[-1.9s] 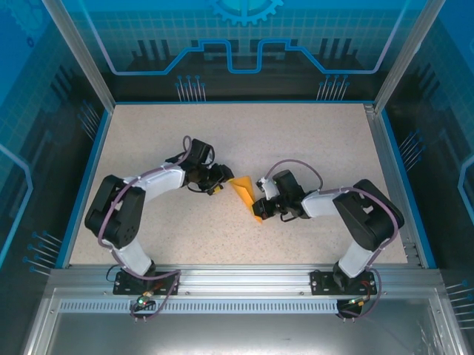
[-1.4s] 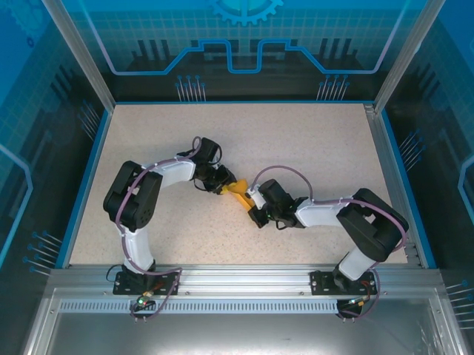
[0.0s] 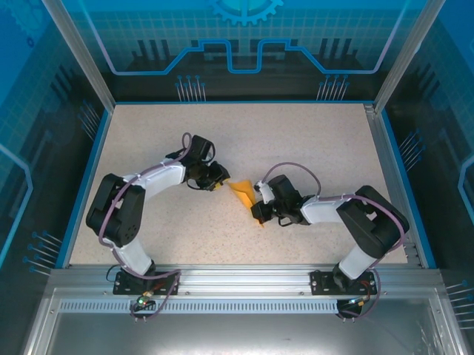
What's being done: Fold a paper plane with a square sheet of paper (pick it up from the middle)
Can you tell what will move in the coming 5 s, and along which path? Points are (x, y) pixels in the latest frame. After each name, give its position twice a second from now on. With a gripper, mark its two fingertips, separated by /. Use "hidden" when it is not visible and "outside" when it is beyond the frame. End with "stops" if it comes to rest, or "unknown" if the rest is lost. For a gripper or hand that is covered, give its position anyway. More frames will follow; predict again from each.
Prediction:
robot's left gripper: (222, 184)/(227, 180) (224, 187)/(228, 184) (243, 189)/(247, 187) (248, 196)/(252, 193) (248, 198)/(252, 196) stops
robot's right gripper: (252, 211)/(252, 211) (253, 211)/(253, 211) (253, 210)/(253, 210) (253, 210)/(253, 210) (252, 210)/(253, 210) (256, 213)/(257, 213) (255, 215)/(256, 215) (257, 220)/(259, 220) (255, 215)/(260, 215) (256, 217)/(257, 217) (256, 219)/(257, 219)

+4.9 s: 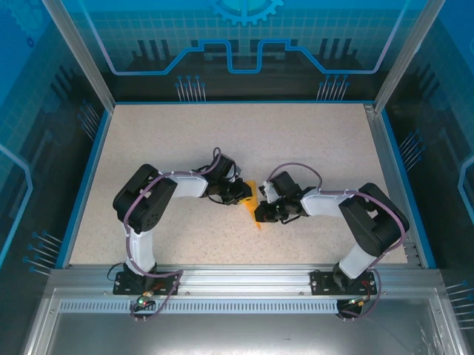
robot's right gripper: (256, 219)/(257, 219) (258, 222)/(260, 222) (255, 226)/(255, 226) (256, 226)/(257, 226) (255, 227)/(257, 227) (256, 230)/(258, 230) (264, 236)/(267, 235) (251, 216)/(252, 216) (249, 222)/(250, 222) (254, 234)/(255, 234) (254, 218)/(255, 218)

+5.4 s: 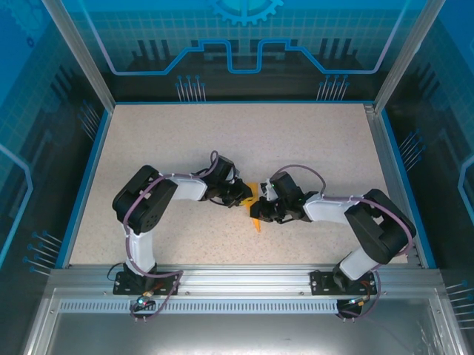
robot's left gripper: (249, 200)/(252, 198) (250, 200)/(252, 198) (250, 200)/(252, 198) (245, 198)/(252, 194) (246, 196)/(253, 192) (249, 198)/(256, 195) (240, 189)/(247, 184) (229, 182)/(236, 177) (242, 182)/(247, 179) (246, 197)/(251, 194) (229, 183)/(235, 179)

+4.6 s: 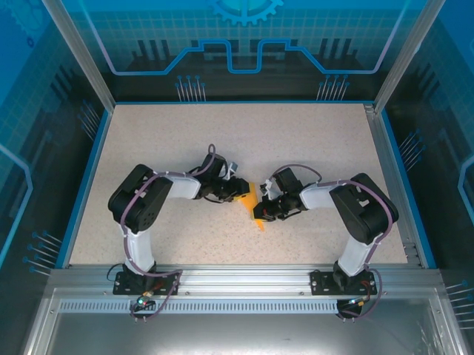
robot's left gripper: (244, 195)/(249, 192) (227, 183)/(234, 178) (252, 196)/(257, 193) (251, 200)/(254, 198) (250, 200)/(254, 198) (243, 195)/(254, 190) (232, 198)/(246, 194) (228, 203)/(239, 199) (225, 205)/(234, 202) stops
robot's right gripper: (253, 219)/(253, 219) (253, 219)/(253, 219) (253, 219)/(253, 219) (254, 220)/(254, 220) (264, 233)/(264, 233) (279, 222)/(284, 222) (271, 208)/(280, 209) (257, 207)/(266, 208) (249, 205)/(257, 206) (245, 209)/(253, 209) (243, 208)/(249, 207)

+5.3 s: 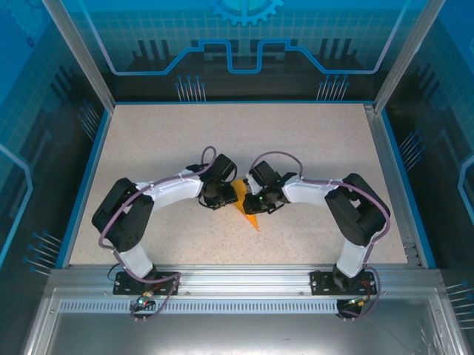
orange folded paper plane: (244, 199) (250, 183) (262, 177) (261, 176) (259, 175) (258, 176) (261, 179) (264, 180) (262, 179) stops
robot's left gripper: (224, 205)/(232, 201) (217, 193)/(227, 188) (200, 194)/(211, 189) (197, 196)/(209, 190) (195, 197)/(206, 190) (196, 196)/(207, 189) (198, 196)/(209, 189) (200, 197)/(210, 190) (200, 197)/(211, 190) (200, 194)/(211, 188) (189, 186)/(204, 179)
robot's right gripper: (246, 210)/(248, 210) (253, 194)/(253, 194) (265, 186)/(265, 186) (264, 182)/(264, 182) (263, 184)/(263, 184) (259, 186)/(260, 186) (263, 190)/(267, 189) (265, 189)/(265, 189) (260, 189)/(262, 188) (254, 180)/(267, 179) (292, 167)/(311, 168)

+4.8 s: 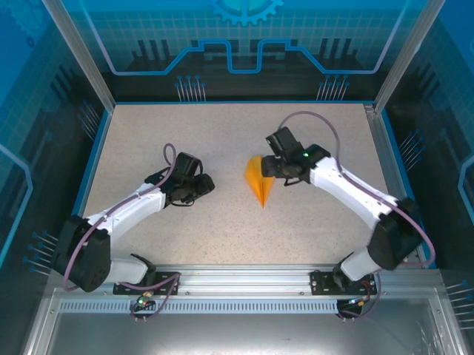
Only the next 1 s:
robot's left gripper: (197, 192)/(209, 186) (166, 180)/(188, 172) (136, 185)/(162, 175)
robot's right gripper: (268, 168)/(283, 168) (323, 169)/(351, 173) (326, 178)/(352, 180)

